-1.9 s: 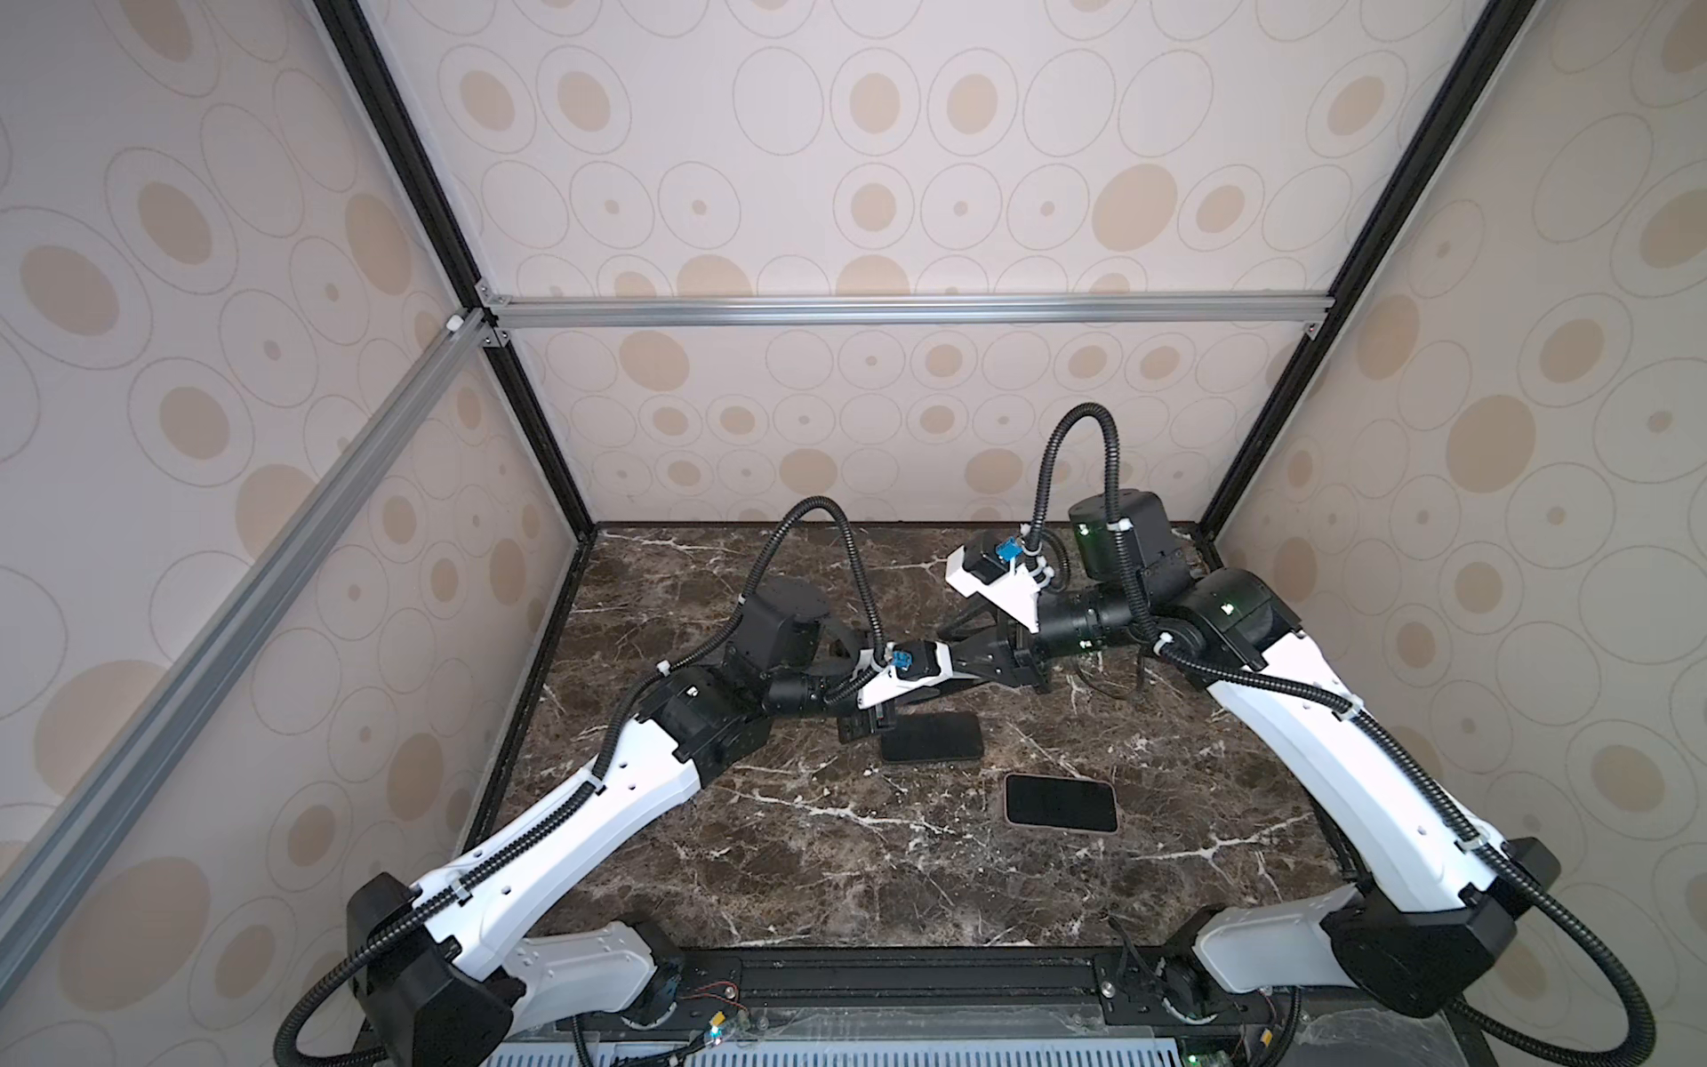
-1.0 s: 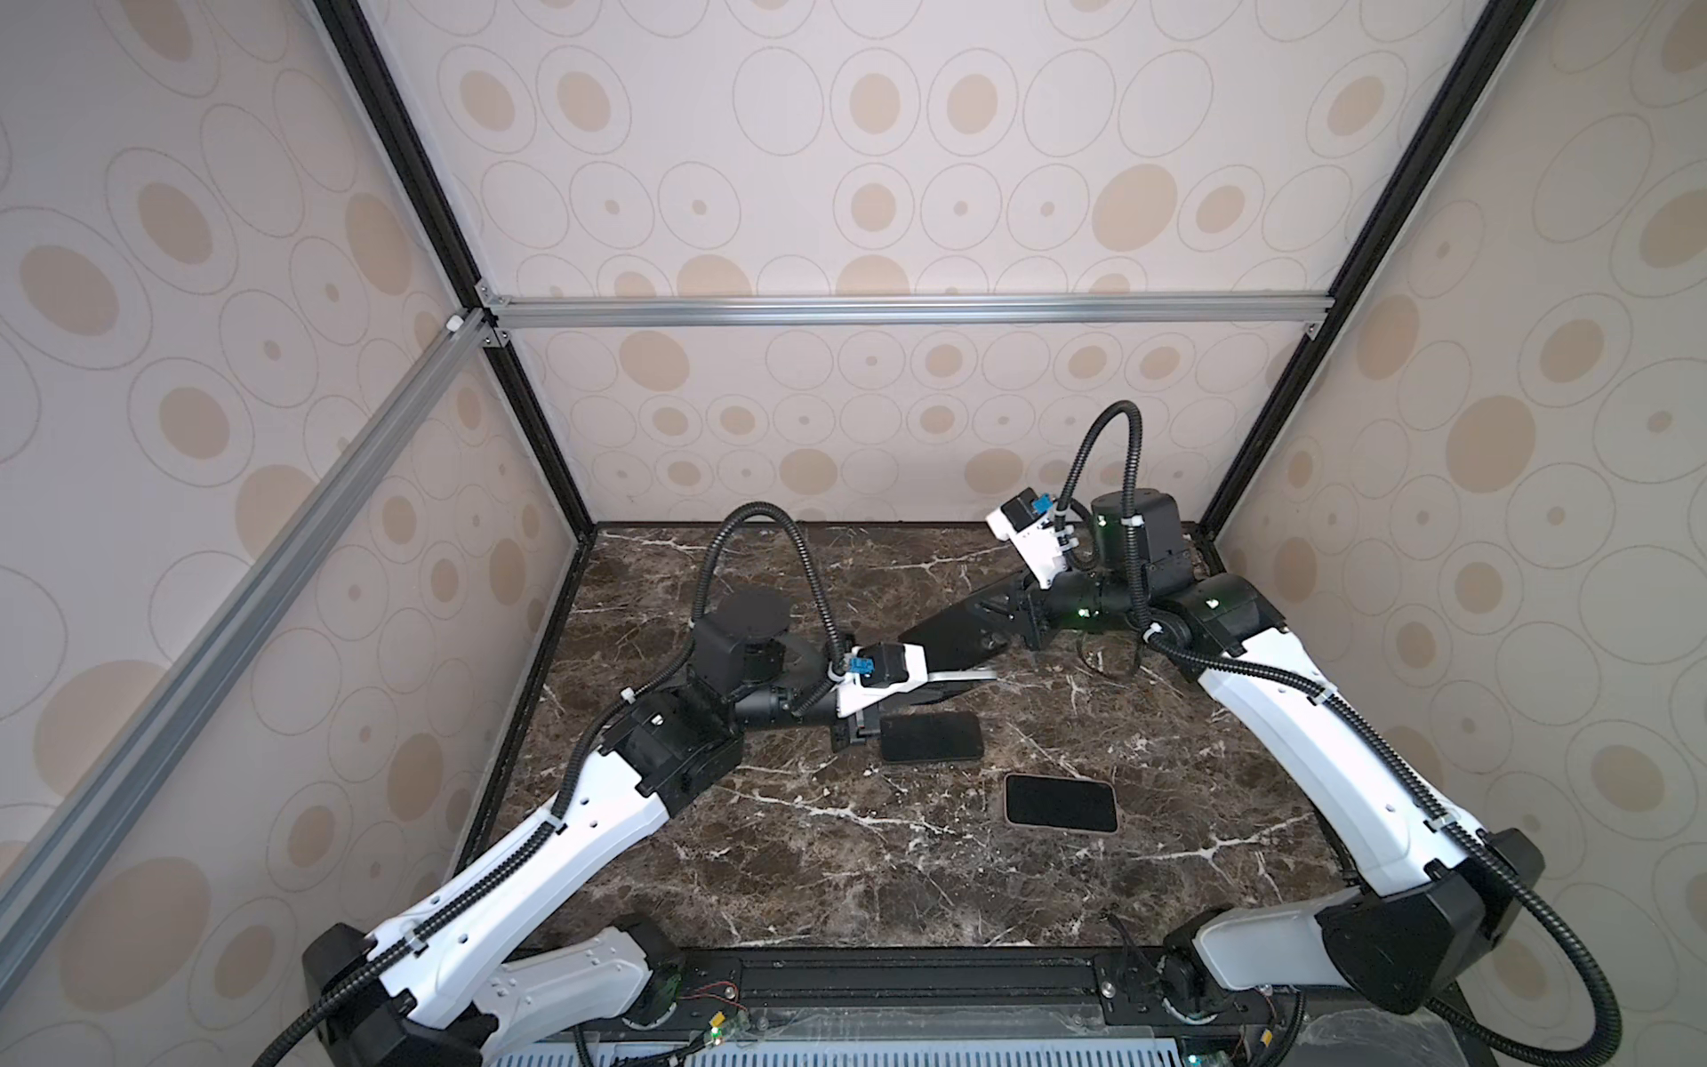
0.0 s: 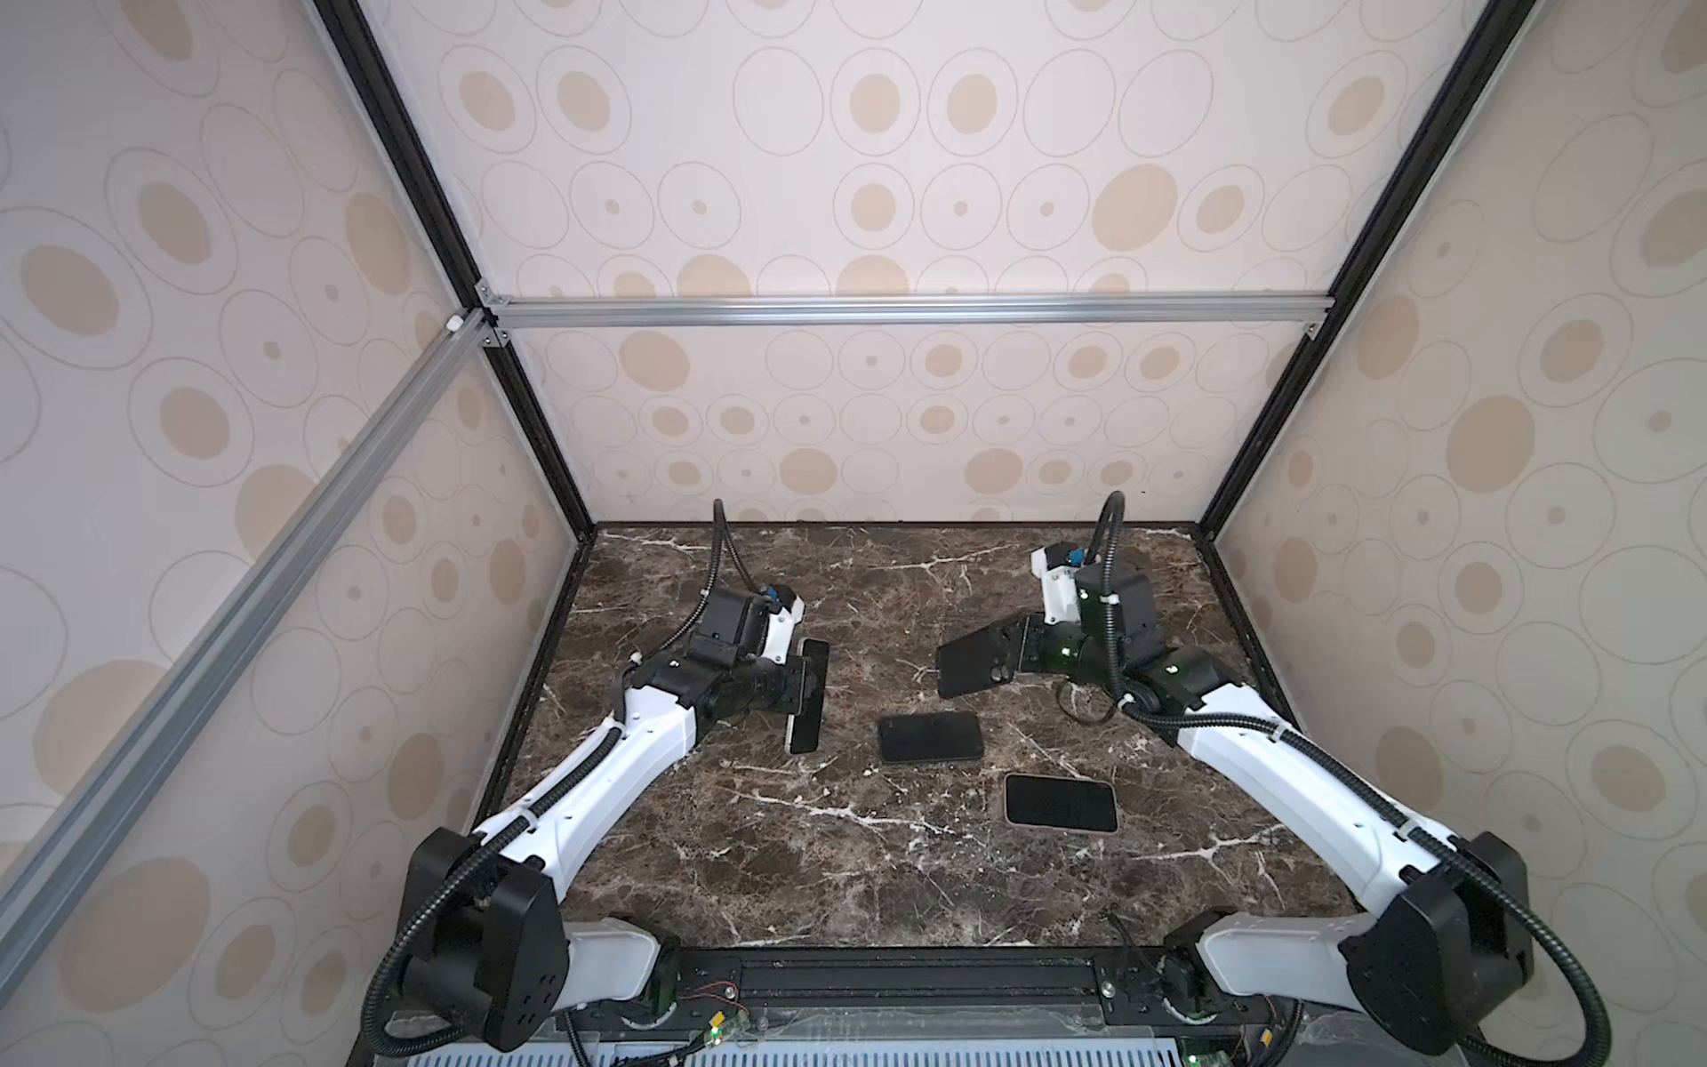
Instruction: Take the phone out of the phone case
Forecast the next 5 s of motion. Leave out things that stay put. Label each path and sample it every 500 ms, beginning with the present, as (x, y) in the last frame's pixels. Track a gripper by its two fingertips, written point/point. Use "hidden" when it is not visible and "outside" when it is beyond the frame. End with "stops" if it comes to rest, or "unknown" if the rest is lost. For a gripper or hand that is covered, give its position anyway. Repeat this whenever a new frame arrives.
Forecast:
silver-edged phone: (808, 696) (795, 726) (796, 749) (799, 770) stops
dark grey phone case: (987, 654) (926, 694) (906, 720) (891, 741) (888, 747) (886, 751) (905, 734) (938, 702) (946, 705) (945, 714) (908, 685)
robot's left gripper: (814, 684)/(818, 684) (800, 712)/(803, 712) (801, 747)/(804, 746) (801, 756)/(804, 755) (800, 763)/(806, 760) (774, 767)/(797, 755) (765, 682)/(800, 677) (863, 619)/(895, 646) (919, 662)/(938, 689) (938, 690)/(938, 691) (907, 665)/(908, 665)
robot's right gripper: (994, 625)/(997, 625) (939, 667)/(942, 667) (928, 700)/(930, 701) (907, 711)/(909, 712) (905, 719)/(907, 720) (902, 720)/(903, 721) (925, 665)/(927, 666) (958, 628)/(960, 628) (962, 650)/(964, 650) (961, 652)/(963, 651) (945, 633)/(989, 627)

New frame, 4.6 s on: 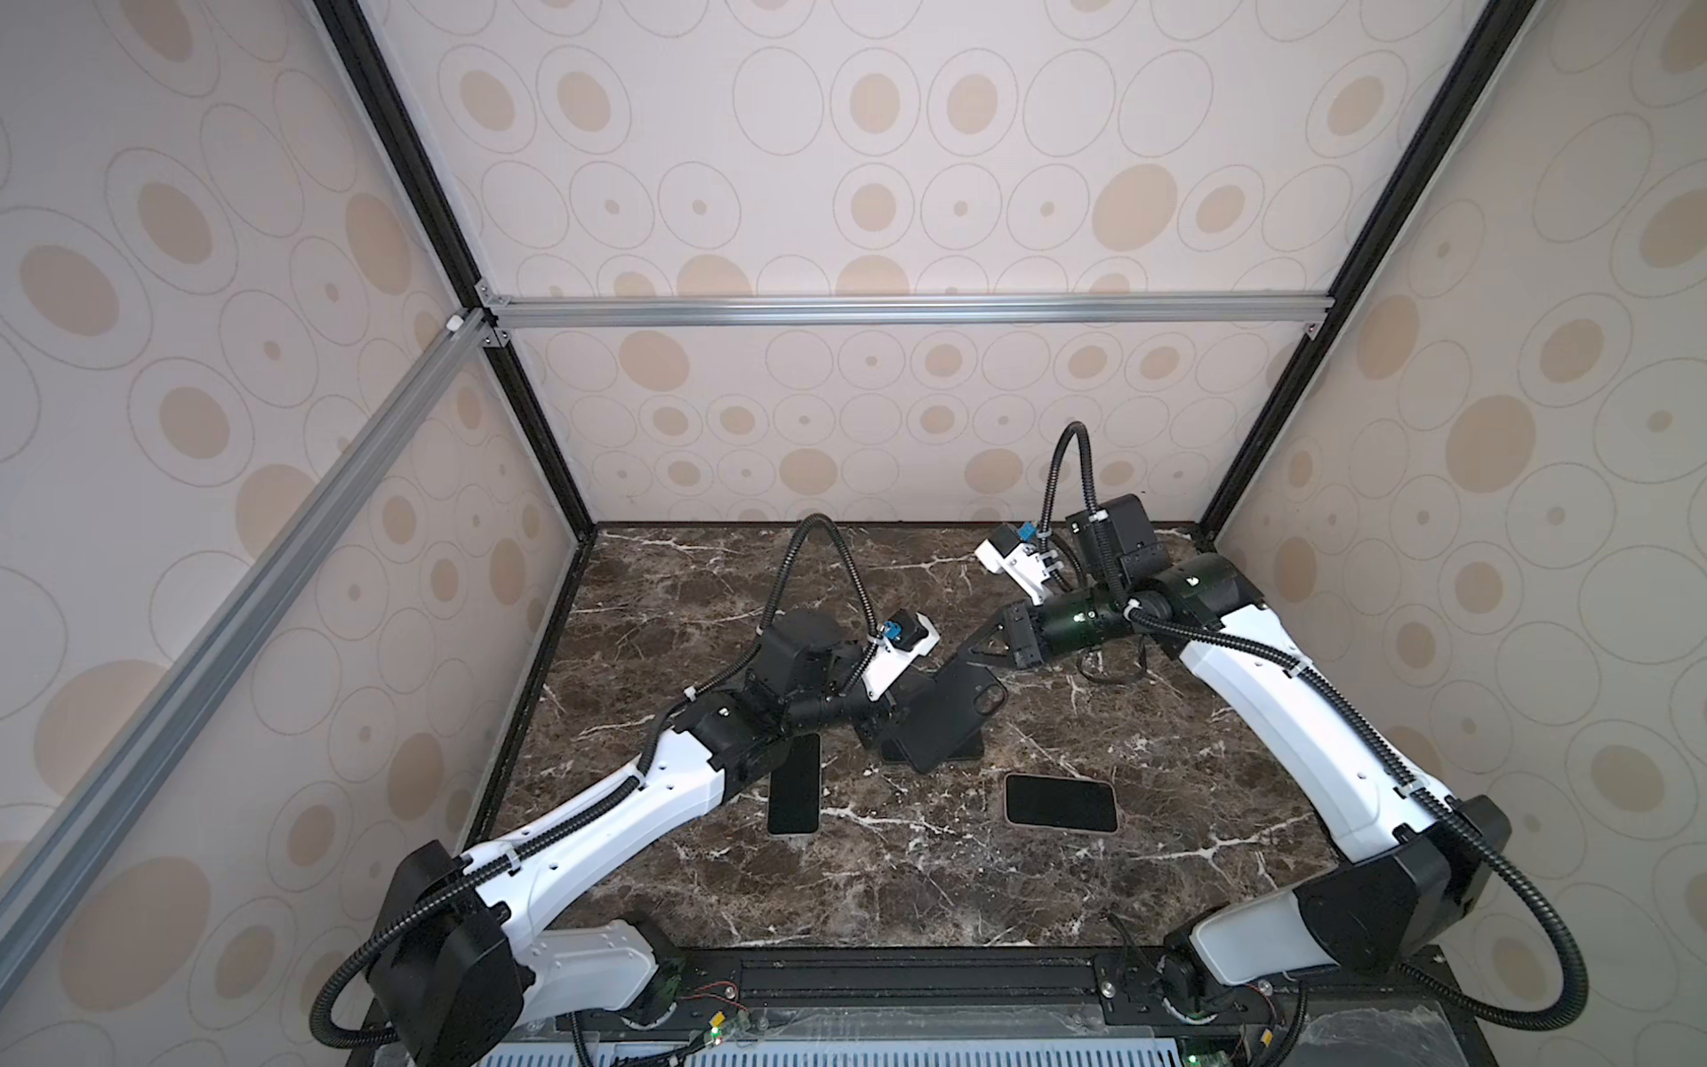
dark grey phone case: (944, 715) (899, 678) (828, 671) (807, 672) stops
robot's left gripper: (937, 690)/(937, 690) (889, 656)/(889, 656) (799, 656)/(799, 656) (794, 650)/(794, 650) (779, 664)/(800, 660) (772, 637)/(812, 630) (763, 668)/(804, 662) (753, 651)/(795, 647) (749, 623)/(794, 620) (796, 661)/(839, 656) (862, 710)/(896, 698)
robot's right gripper: (961, 651)/(964, 650) (942, 630)/(989, 625) (884, 680)/(936, 656) (879, 711)/(929, 679) (912, 766)/(941, 709) (937, 775)/(949, 719) (939, 763)/(945, 709) (941, 764)/(945, 713) (944, 759)/(951, 717) (929, 749)/(956, 722) (909, 726)/(942, 726)

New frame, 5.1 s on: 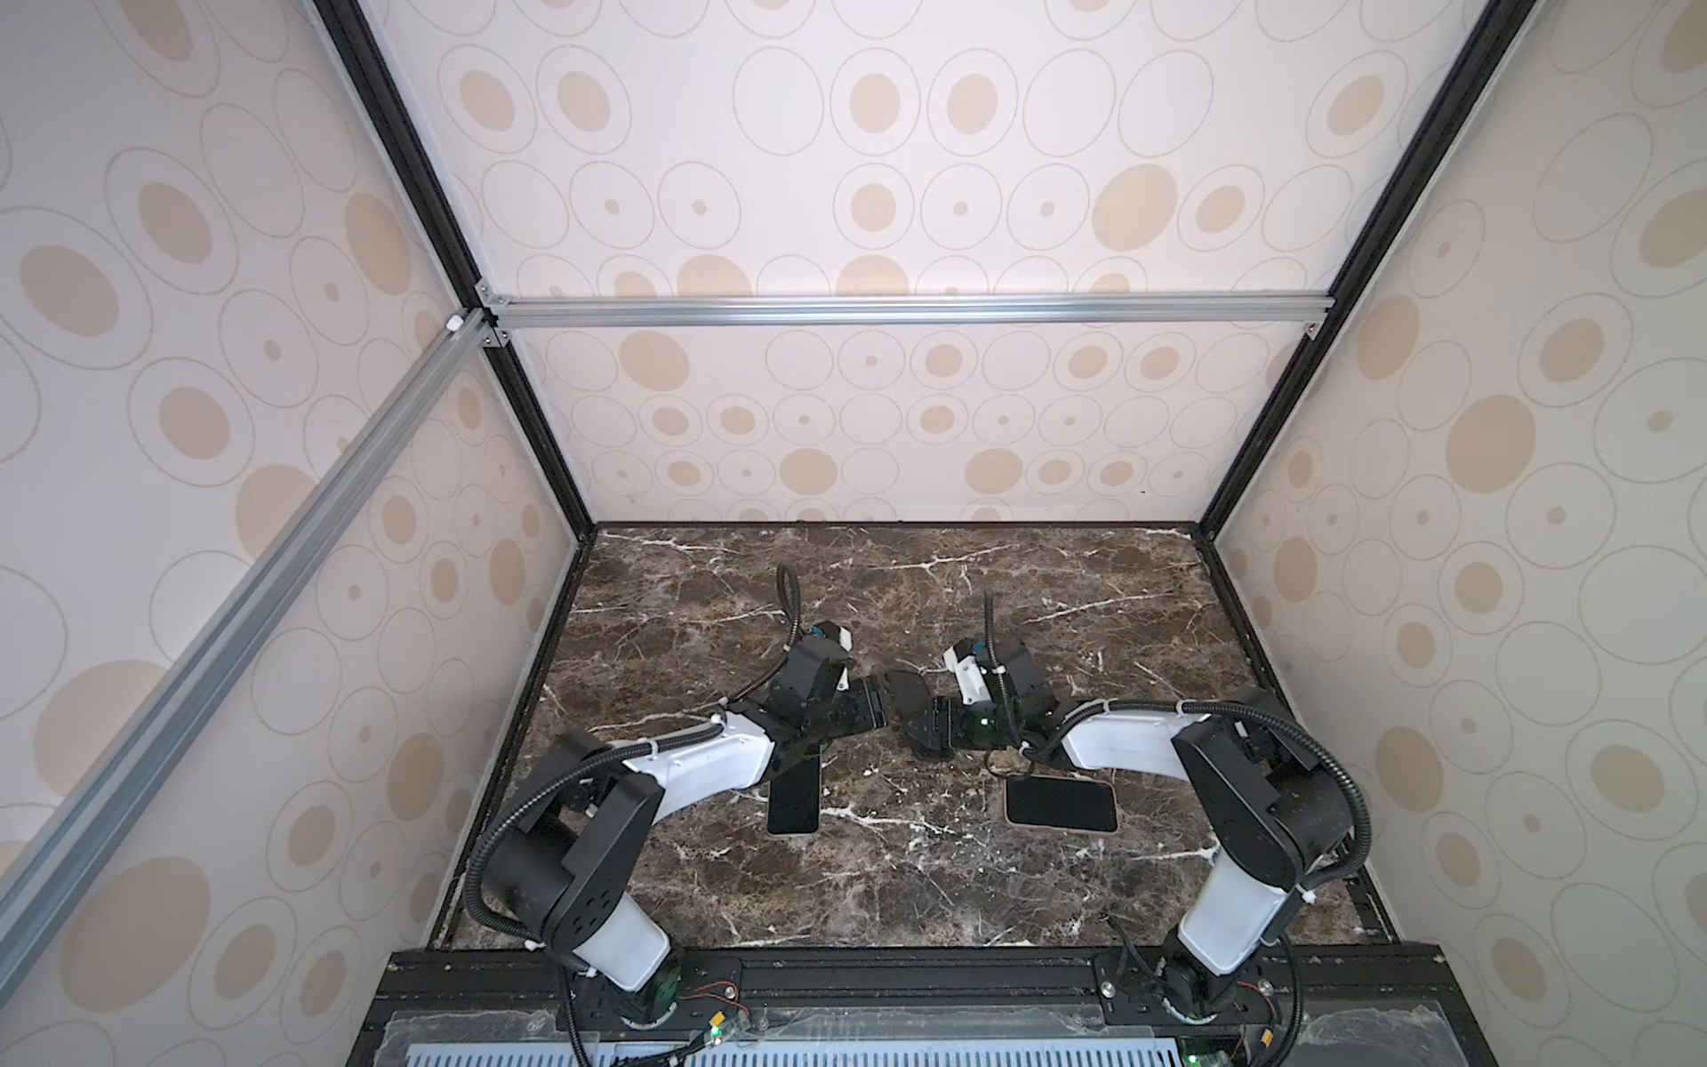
blue phone in black case: (918, 715) (915, 715) (931, 694) (915, 630) (923, 632) (931, 630) (932, 616) (935, 605) (944, 604) stops
robot's left gripper: (870, 710)/(903, 698) (897, 708)/(915, 698) (925, 684)/(928, 683) (917, 614)/(920, 614) (928, 615)/(930, 617) (933, 617)/(934, 620) (930, 590)/(931, 594) (929, 587)/(930, 590) (895, 536)/(915, 562) (901, 542)/(919, 561) (897, 522)/(908, 541)
robot's right gripper: (907, 724)/(939, 726) (904, 724)/(935, 728) (916, 714)/(948, 714) (948, 668)/(996, 637) (982, 629)/(1004, 597) (974, 623)/(974, 597) (949, 646)/(946, 630) (937, 649)/(936, 646) (941, 655)/(942, 651) (957, 639)/(959, 635) (958, 634)/(960, 630)

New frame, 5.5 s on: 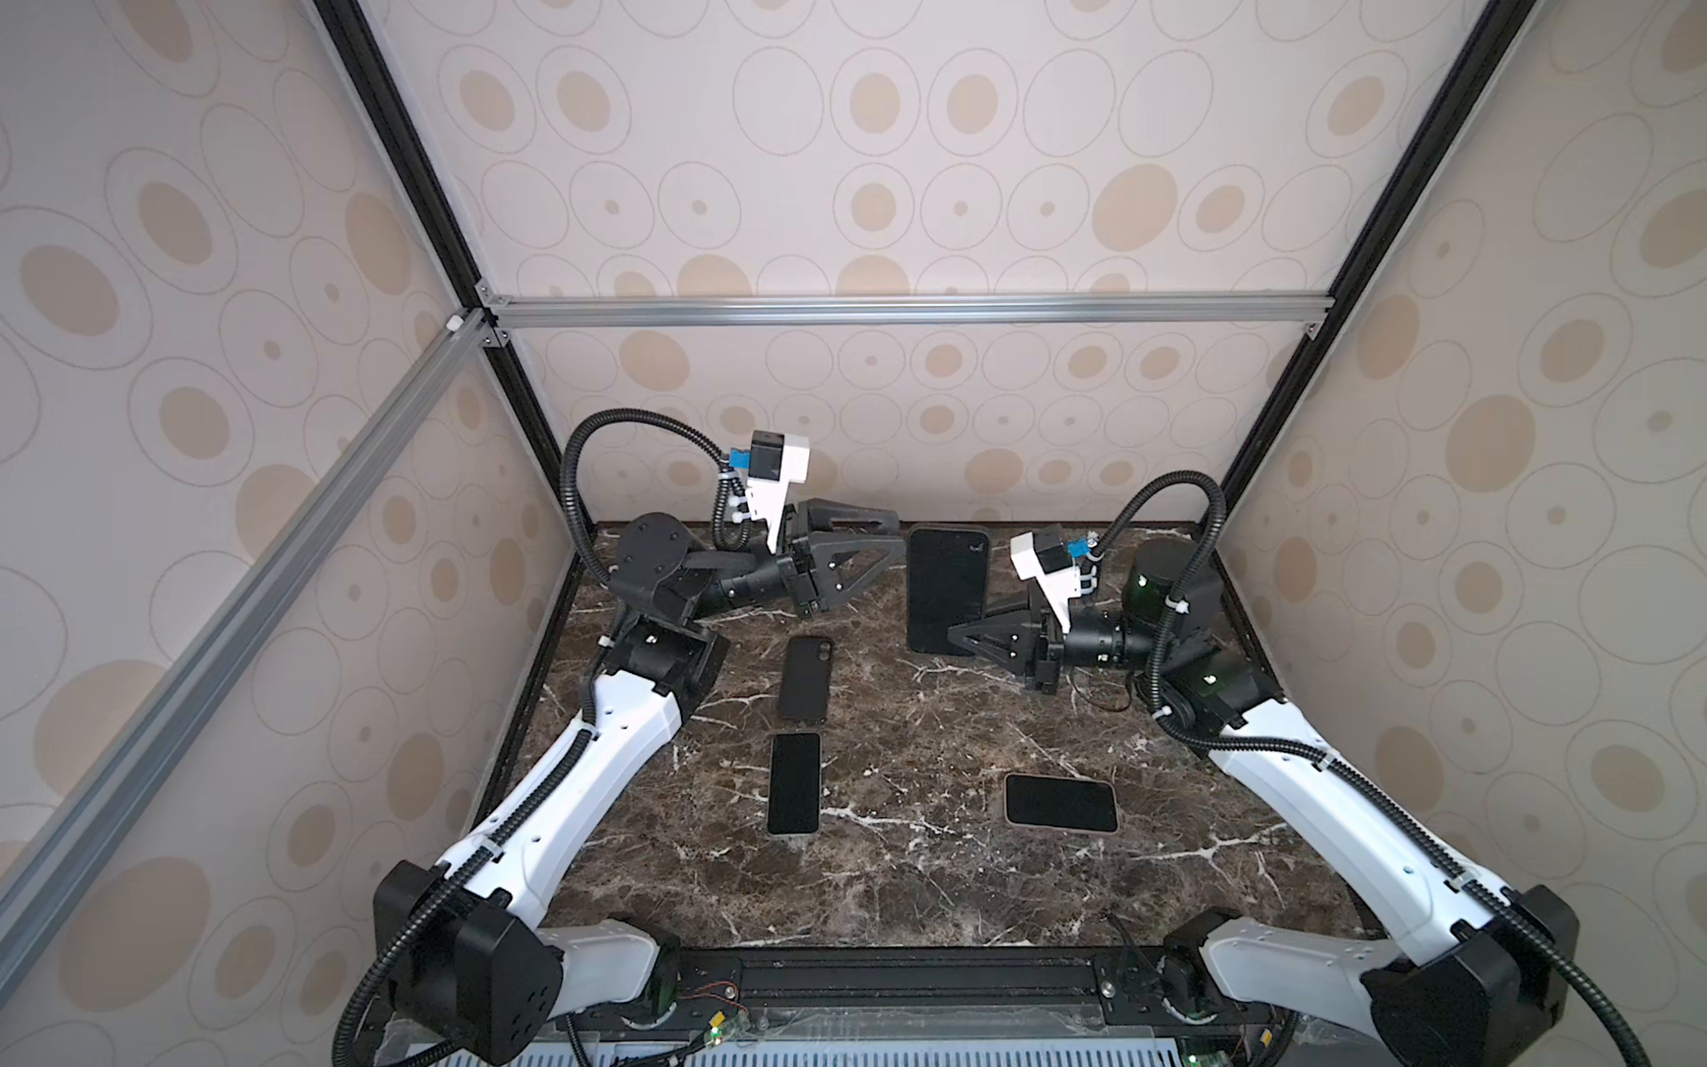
blue phone in black case: (947, 592) (942, 603) (944, 606) (946, 621) (940, 614) (937, 615) (936, 618) (930, 617) (941, 633) (946, 604) (933, 598)
robot's left gripper: (900, 533)/(903, 555) (906, 544)/(907, 560) (907, 548)/(907, 562) (888, 527)/(891, 535) (892, 539)/(894, 564) (907, 560)/(907, 575) (907, 567)/(907, 571) (899, 564)/(899, 570) (863, 523)/(865, 532) (865, 527)/(876, 544) (905, 534)/(916, 553)
robot's right gripper: (952, 630)/(953, 626) (947, 638)/(947, 634) (948, 640)/(948, 635) (955, 664)/(954, 659) (947, 642)/(947, 638) (944, 647)/(944, 642) (943, 650)/(943, 645) (936, 654)/(935, 648) (947, 674)/(946, 668) (951, 632)/(953, 627) (939, 629)/(941, 624)

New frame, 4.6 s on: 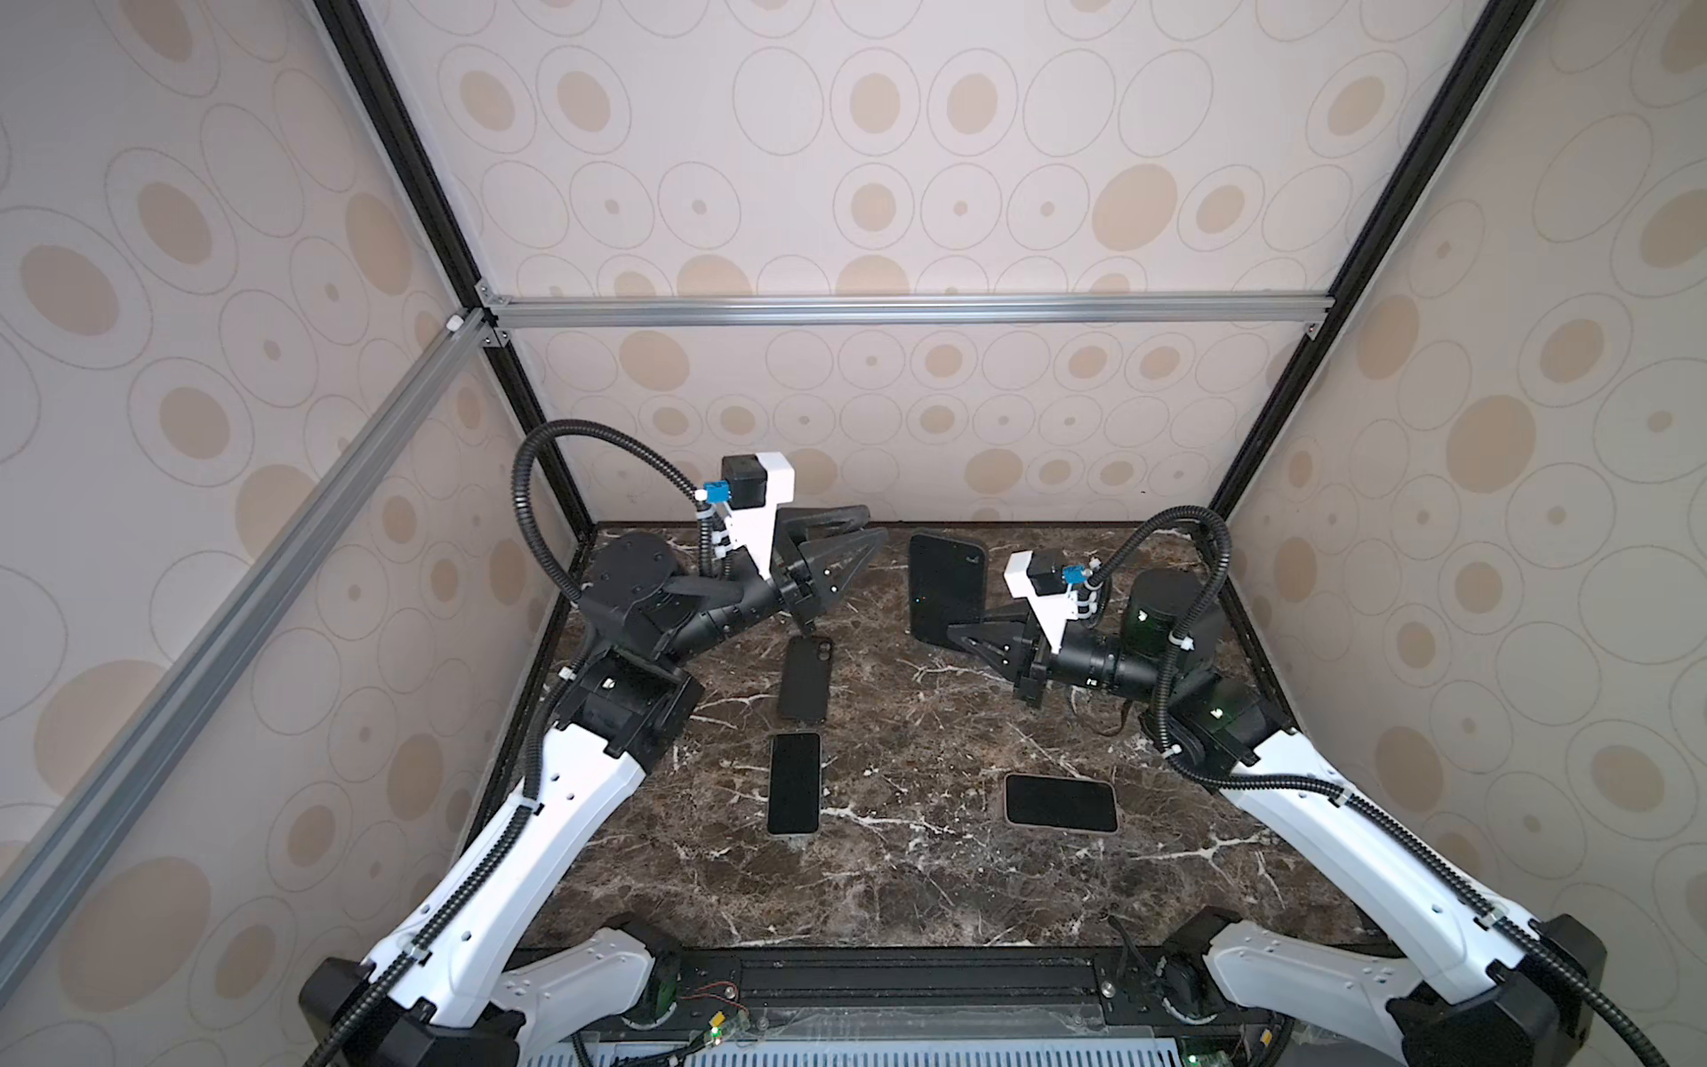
blue phone in black case: (947, 592) (928, 600) (923, 603) (923, 608) (924, 622) (939, 615) (953, 597) (949, 607) (945, 617) (945, 621) (947, 644)
robot's left gripper: (874, 524)/(886, 542) (908, 542)/(914, 558) (894, 557)/(893, 571) (892, 579)/(890, 585) (886, 593)/(883, 602) (857, 520)/(864, 543) (895, 553)/(909, 580) (904, 570)/(907, 588) (907, 589)/(907, 603) stops

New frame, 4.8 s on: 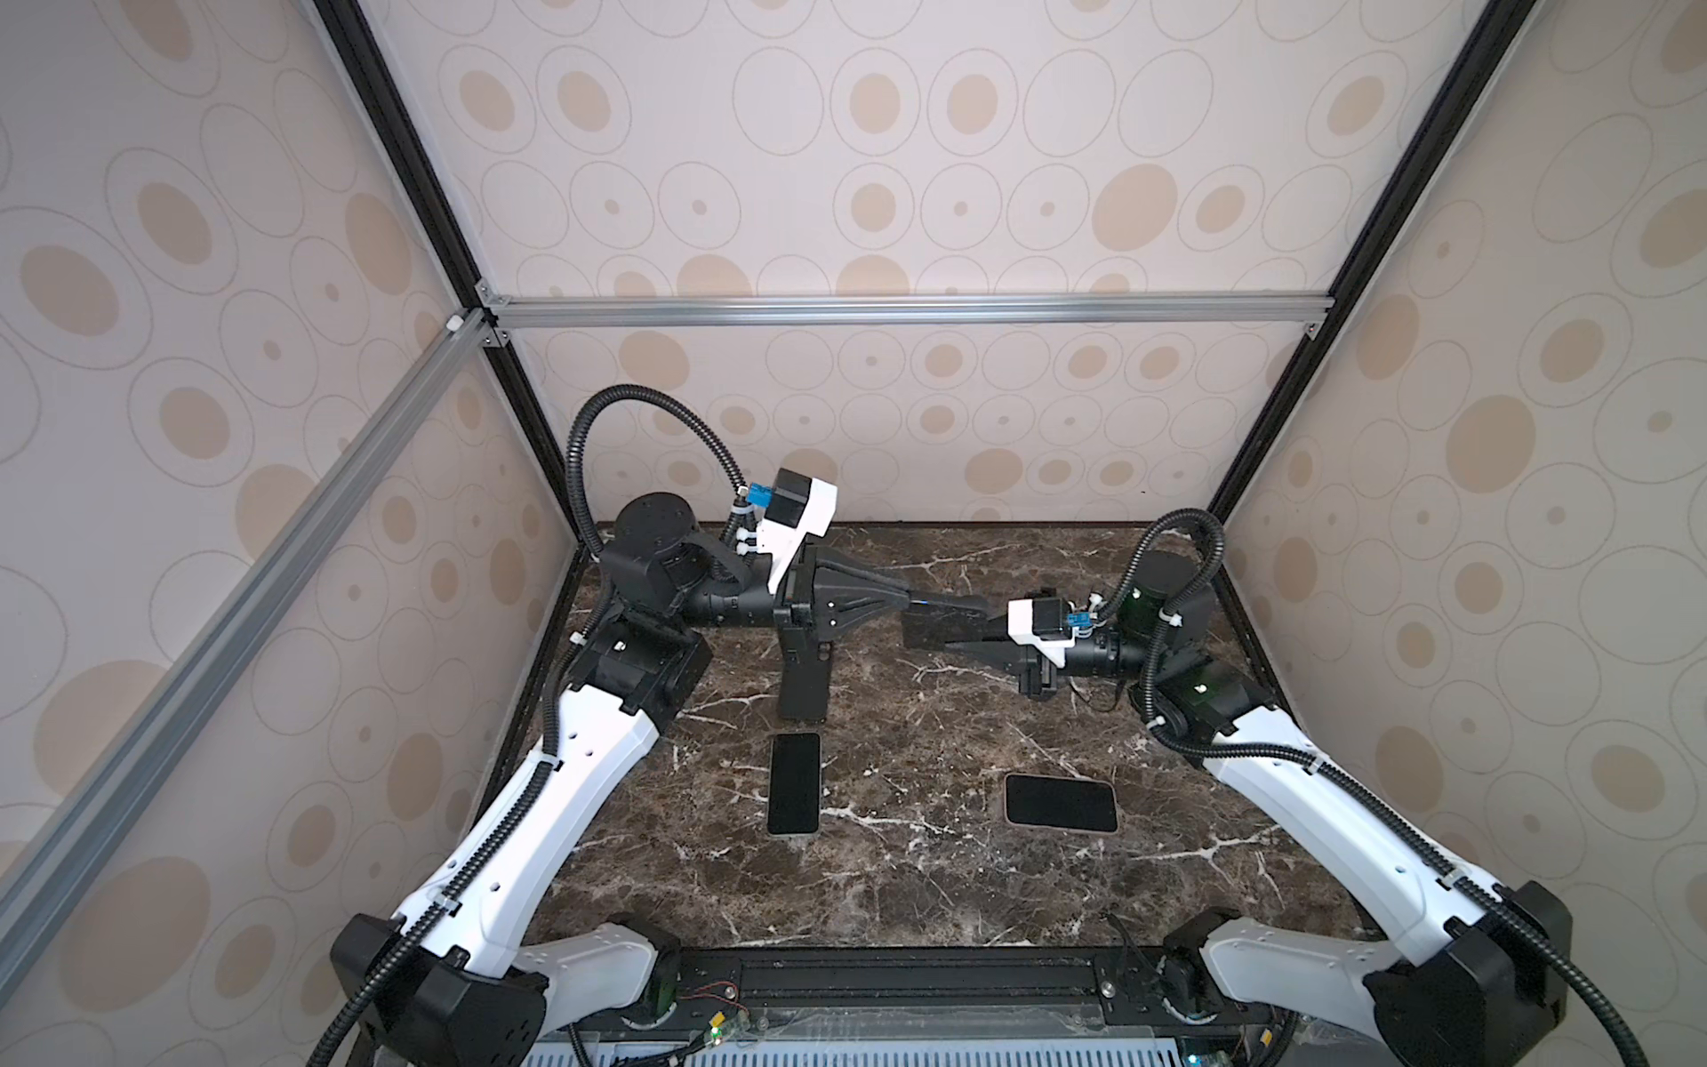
blue phone in black case: (947, 624) (947, 667) (947, 595) (955, 583) (954, 587) (952, 590) (949, 591) (946, 592) (944, 601) (942, 622) (938, 638)
robot's left gripper: (903, 601)/(903, 604) (894, 555)/(894, 555) (871, 559)/(878, 574) (917, 579)/(920, 584) (921, 570)/(925, 577) (918, 565)/(925, 576) (918, 565)/(926, 576) (918, 564)/(926, 576) (927, 572)/(937, 589) (940, 599)/(946, 618) (940, 636)/(940, 643)
robot's right gripper: (947, 646)/(947, 640) (945, 672)/(945, 666) (955, 621)/(957, 615) (957, 612)/(959, 607) (957, 616)/(959, 611) (955, 619)/(957, 614) (953, 622)/(955, 616) (950, 624)/(951, 618) (945, 630)/(947, 624) (944, 648)/(945, 642) (939, 664)/(940, 658)

